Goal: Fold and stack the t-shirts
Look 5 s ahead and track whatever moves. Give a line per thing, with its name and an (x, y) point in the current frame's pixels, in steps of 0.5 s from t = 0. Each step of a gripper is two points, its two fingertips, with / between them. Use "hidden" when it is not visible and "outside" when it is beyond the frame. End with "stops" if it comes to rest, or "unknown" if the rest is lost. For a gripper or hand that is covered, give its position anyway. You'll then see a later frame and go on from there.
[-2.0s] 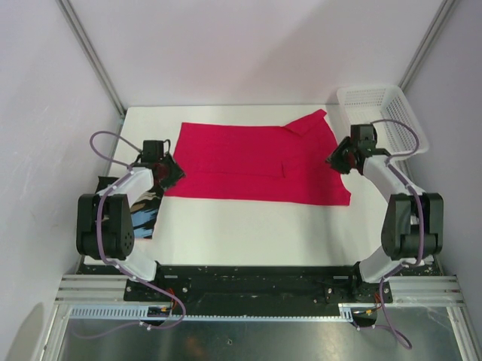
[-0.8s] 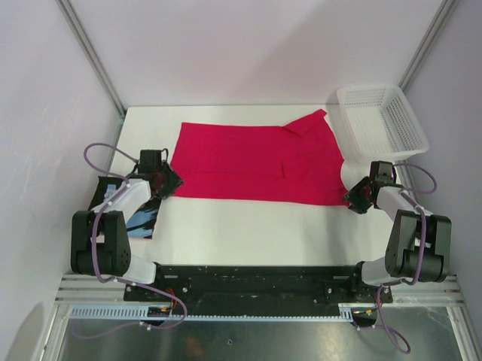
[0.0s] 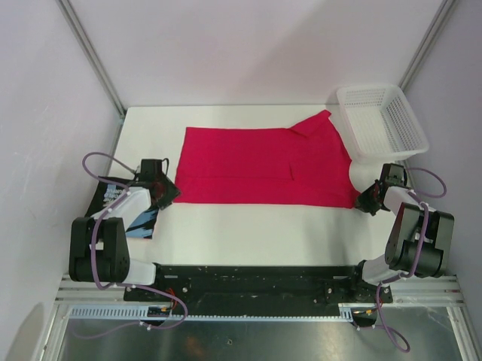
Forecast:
red t-shirt: (268, 165) (268, 165) (268, 165) (268, 165) (267, 172) (266, 182) (264, 190) stops
robot's left gripper: (171, 202)/(178, 195) (170, 207)/(176, 201) (169, 203)/(176, 196) (170, 204)/(176, 198) (173, 200)/(173, 200) (164, 216)/(164, 216) (157, 227)/(165, 219) (169, 166)/(178, 161) (179, 142)/(185, 140) (175, 144)/(180, 141) (178, 148)/(183, 145)
robot's right gripper: (357, 206)/(357, 206) (357, 206)/(357, 206) (356, 206)/(356, 206) (356, 206)/(356, 206) (354, 210)/(354, 210) (360, 222)/(360, 222) (356, 224)/(364, 238) (334, 174)/(346, 183) (327, 156)/(338, 163) stops

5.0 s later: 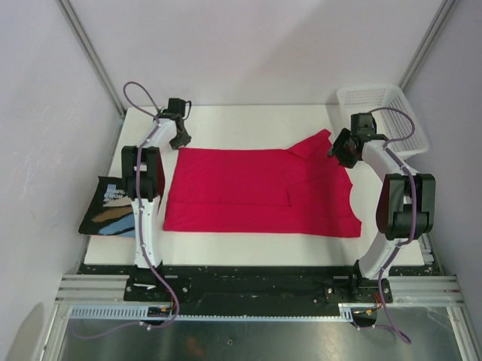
robot's left gripper: (178, 148)/(183, 146) (180, 148)/(180, 148) (180, 147)/(180, 147) (181, 148)/(181, 148) (173, 150)/(173, 150) (169, 150)/(169, 150) (170, 150)/(170, 150) (171, 150)/(171, 150) (171, 149)/(171, 149) (169, 152)/(169, 152) (165, 165)/(165, 165)
robot's right gripper: (329, 157)/(339, 163) (330, 150)/(340, 156) (324, 133)/(334, 137) (325, 132)/(333, 135) (321, 131)/(328, 134) (318, 128)/(324, 131) (317, 131)/(320, 132) (319, 130)/(319, 130) (323, 118)/(323, 118) (330, 137)/(330, 137) (337, 152)/(337, 152)

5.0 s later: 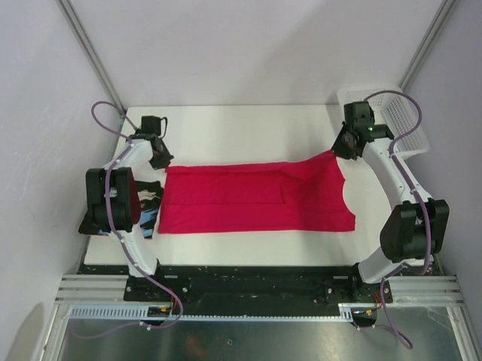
robot's left gripper: (165, 166)/(165, 166) (163, 170)/(163, 170) (162, 178)/(162, 178) (163, 185)/(163, 185) (160, 183)/(160, 183) (160, 189)/(160, 189) (160, 188)/(169, 183) (236, 198)/(243, 197) (254, 204)/(260, 204) (282, 214)/(289, 214) (293, 210)/(300, 210)
robot's right gripper: (337, 154)/(337, 154) (337, 171)/(337, 171) (338, 183)/(338, 183) (338, 194)/(338, 194) (339, 192)/(339, 192) (340, 193)/(340, 193) (335, 202)/(335, 202) (334, 191)/(334, 191) (334, 187)/(336, 188) stops

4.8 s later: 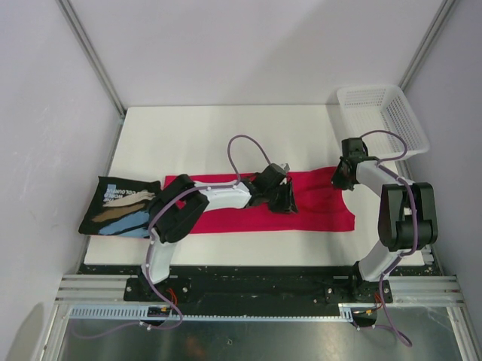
robot's left gripper: (291, 212)/(298, 212) (296, 207)/(303, 205) (297, 205)/(302, 204) (297, 202)/(303, 200) (285, 202)/(291, 201) (279, 201)/(285, 200) stops
robot's right gripper: (336, 187)/(336, 187) (335, 187)/(335, 187) (336, 187)/(336, 187) (328, 171)/(337, 176) (312, 200)/(322, 206) (308, 198)/(313, 201) (310, 192)/(310, 192) (307, 200)/(316, 206) (304, 198)/(315, 205) (304, 195)/(315, 202) (303, 196)/(311, 201)

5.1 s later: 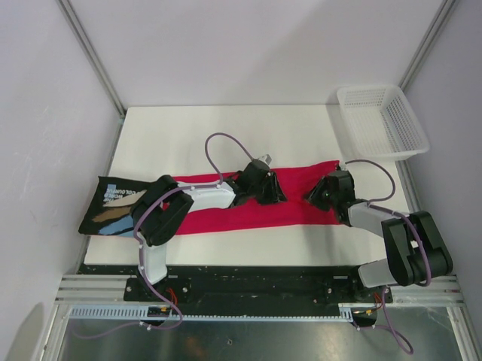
robot's left gripper: (280, 201)/(286, 199) (280, 201)/(286, 200) (278, 205)/(284, 204) (280, 207)/(286, 206) (289, 210)/(294, 209) (289, 212)/(295, 211) (293, 211)/(296, 211) (293, 211)/(293, 211) (286, 204)/(286, 204) (281, 204)/(281, 204) (282, 204)/(282, 204)
robot's right gripper: (304, 196)/(307, 199) (305, 194)/(305, 194) (298, 200)/(301, 202) (305, 197)/(311, 203) (330, 197)/(336, 202) (334, 197)/(340, 202) (334, 197)/(340, 202) (335, 197)/(341, 202) (336, 197)/(341, 202) (332, 198)/(338, 203) (329, 199)/(336, 203)

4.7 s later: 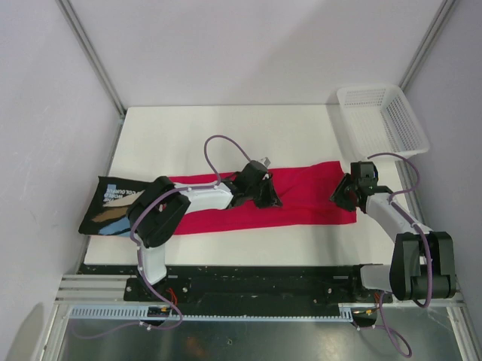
robot's left gripper: (281, 204)/(281, 204) (282, 203)/(282, 203) (282, 203)/(282, 203) (282, 203)/(282, 203) (282, 203)/(282, 203) (279, 205)/(285, 203) (271, 205)/(277, 203) (259, 201)/(265, 199) (245, 200)/(251, 199) (239, 201)/(245, 200) (235, 204)/(241, 203)
robot's right gripper: (330, 199)/(337, 203) (329, 201)/(336, 205) (326, 202)/(330, 204) (327, 201)/(327, 201) (331, 203)/(331, 203) (332, 201)/(338, 205) (327, 203)/(330, 205) (329, 212)/(332, 214) (336, 210)/(346, 218) (331, 218)/(340, 230) (333, 217)/(336, 223)

